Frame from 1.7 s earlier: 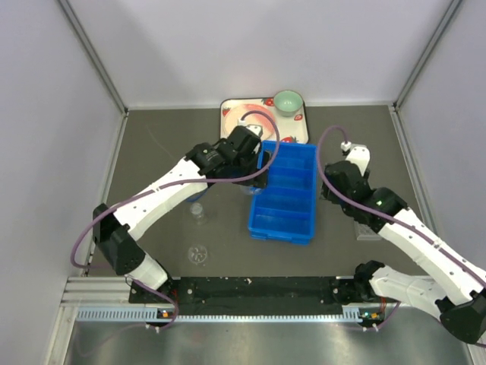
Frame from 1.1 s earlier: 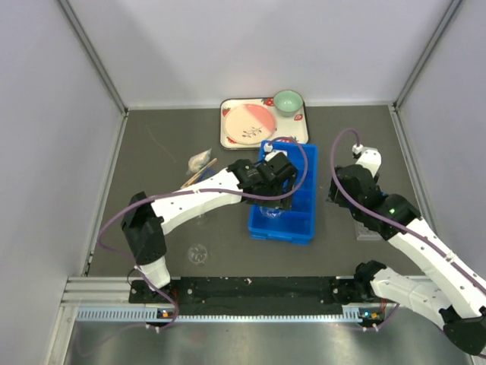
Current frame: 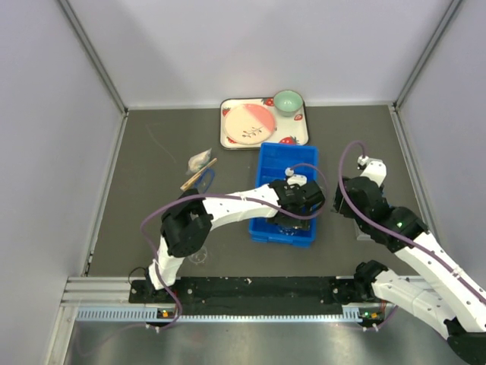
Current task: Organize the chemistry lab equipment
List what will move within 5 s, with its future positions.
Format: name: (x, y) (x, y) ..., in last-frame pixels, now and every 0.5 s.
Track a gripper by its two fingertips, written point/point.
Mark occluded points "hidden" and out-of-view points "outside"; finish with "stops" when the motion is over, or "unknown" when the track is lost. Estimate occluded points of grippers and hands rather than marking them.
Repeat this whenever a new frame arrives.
clear glass flask: (287, 225) (296, 226) (302, 227) (301, 227) (299, 227) stops
robot's left gripper: (277, 223)/(300, 227) (284, 224)/(307, 228) (289, 222)/(313, 226) (289, 224)/(312, 228) (286, 224)/(310, 229) (285, 225)/(308, 229) (284, 224)/(307, 230) (286, 220)/(313, 227) (287, 216)/(313, 224) (279, 182)/(308, 193) (211, 184)/(240, 190)
robot's right gripper: (336, 198)/(356, 201) (336, 198)/(356, 202) (339, 200)/(360, 203) (341, 203)/(362, 206) (340, 203)/(363, 207) (340, 203)/(362, 207) (339, 202)/(363, 206) (336, 201)/(361, 205) (336, 201)/(361, 205) (331, 191)/(357, 195) (294, 177)/(317, 176)

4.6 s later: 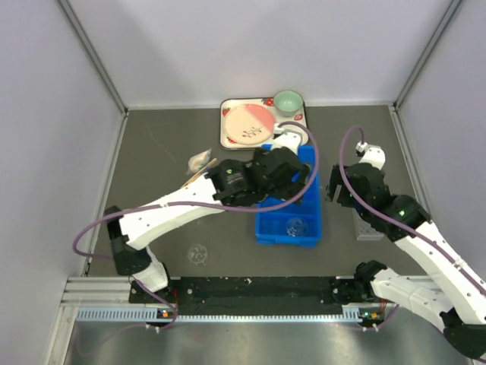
clear glass beaker: (197, 255) (197, 255) (197, 255) (197, 255) (197, 255) (198, 253) (199, 252) (205, 247) (234, 231) (259, 221) (264, 224)
robot's left gripper: (269, 178)/(299, 189) (200, 186)/(229, 190) (163, 202)/(191, 197) (153, 205)/(179, 195) (150, 206)/(176, 194) (147, 206)/(172, 194) (147, 206)/(172, 194) (147, 206)/(172, 195) (150, 208)/(175, 197) (156, 206)/(181, 197) (159, 206)/(184, 198)
robot's right gripper: (328, 187)/(354, 191) (279, 180)/(301, 177) (226, 222)/(245, 211) (204, 242)/(223, 230) (198, 248)/(215, 236) (199, 253)/(213, 244) (203, 250)/(206, 248) (208, 246)/(209, 245) (235, 217)/(235, 216) (281, 214)/(282, 214) (281, 221)/(281, 221)

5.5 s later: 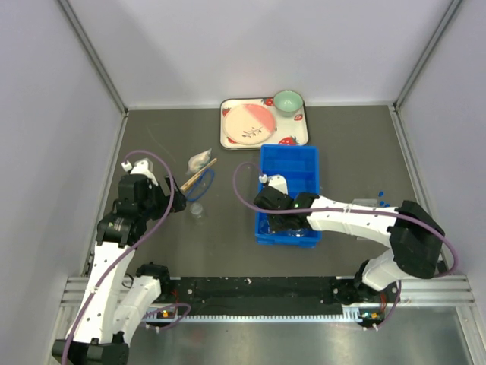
small clear bottle: (197, 212) (197, 212) (197, 212) (197, 212) (197, 212) (197, 212) (198, 212) (200, 214) (222, 199) (252, 183) (268, 191)
robot's left gripper: (160, 207)/(185, 199) (167, 208)/(191, 200) (171, 211)/(195, 204) (176, 199)/(199, 193) (184, 204)/(208, 201) (185, 210)/(209, 209) (189, 214)/(209, 213) (194, 214)/(206, 213) (205, 198)/(218, 198) (245, 177)/(259, 179) (264, 190)/(277, 193)
robot's right gripper: (275, 224)/(275, 224) (270, 225)/(282, 222) (268, 211)/(284, 208) (236, 195)/(252, 190) (242, 201)/(258, 196) (251, 205)/(267, 200) (254, 208)/(270, 202) (257, 208)/(272, 203) (277, 196)/(293, 194) (316, 187)/(333, 189) (318, 194)/(335, 196)

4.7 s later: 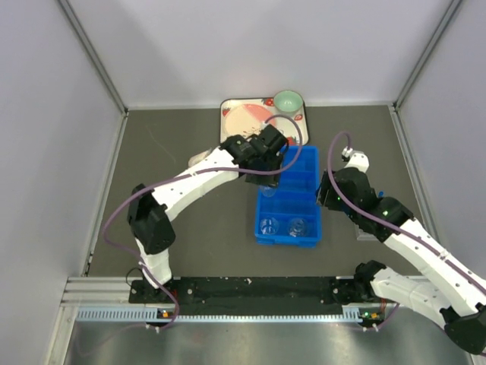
small clear bottle: (267, 189) (269, 194) (272, 200) stops
robot's left gripper: (260, 183)/(274, 186) (265, 193)/(278, 196) (265, 200)/(278, 203) (267, 202)/(279, 205) (266, 202)/(280, 206) (263, 202)/(279, 207) (267, 188)/(284, 193) (254, 172)/(273, 177) (207, 177)/(225, 177) (196, 160)/(214, 157) (191, 156)/(207, 152)
robot's right gripper: (317, 192)/(334, 194) (318, 195)/(335, 197) (319, 198)/(336, 200) (319, 200)/(336, 202) (318, 200)/(336, 202) (317, 200)/(336, 202) (317, 200)/(335, 202) (315, 202)/(333, 204) (307, 201)/(325, 202) (308, 197)/(326, 197) (309, 197)/(328, 197)

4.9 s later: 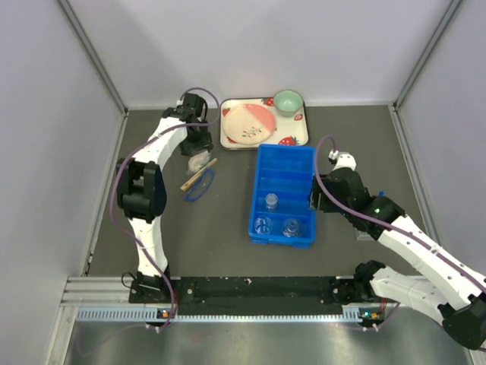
small plastic bag with white contents: (199, 160) (198, 161) (198, 162) (212, 152) (261, 158) (284, 179) (286, 182) (287, 182) (289, 180) (289, 193) (291, 205)
robot's left gripper: (191, 155)/(207, 152) (191, 161)/(206, 157) (199, 161)/(199, 161) (212, 146)/(212, 146) (268, 152)/(268, 152) (288, 180)/(288, 180) (289, 181)/(289, 181) (290, 183)/(290, 183) (292, 180)/(292, 180) (294, 185)/(294, 185) (293, 207)/(293, 207)
robot's right gripper: (309, 197)/(328, 197) (309, 198)/(328, 197) (309, 197)/(328, 197) (310, 198)/(329, 198) (318, 196)/(337, 197) (322, 197)/(342, 198) (324, 199)/(344, 200) stops

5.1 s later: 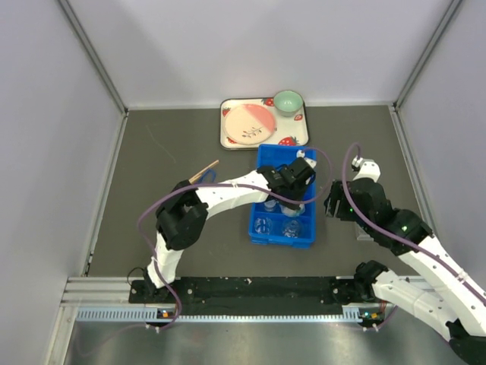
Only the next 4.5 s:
robot's left gripper: (295, 207)/(295, 207) (300, 206)/(301, 207) (291, 200)/(307, 209) (286, 172)/(303, 181) (216, 162)/(234, 164) (191, 184)/(207, 182) (190, 187)/(205, 185) (190, 191)/(203, 189) (201, 195)/(202, 195) (208, 194)/(208, 194)
robot's right gripper: (326, 201)/(346, 203) (327, 203)/(347, 204) (327, 203)/(347, 204) (328, 195)/(348, 197) (318, 189)/(337, 190) (312, 191)/(331, 192) (311, 190)/(330, 191) (311, 192)/(330, 193) stops

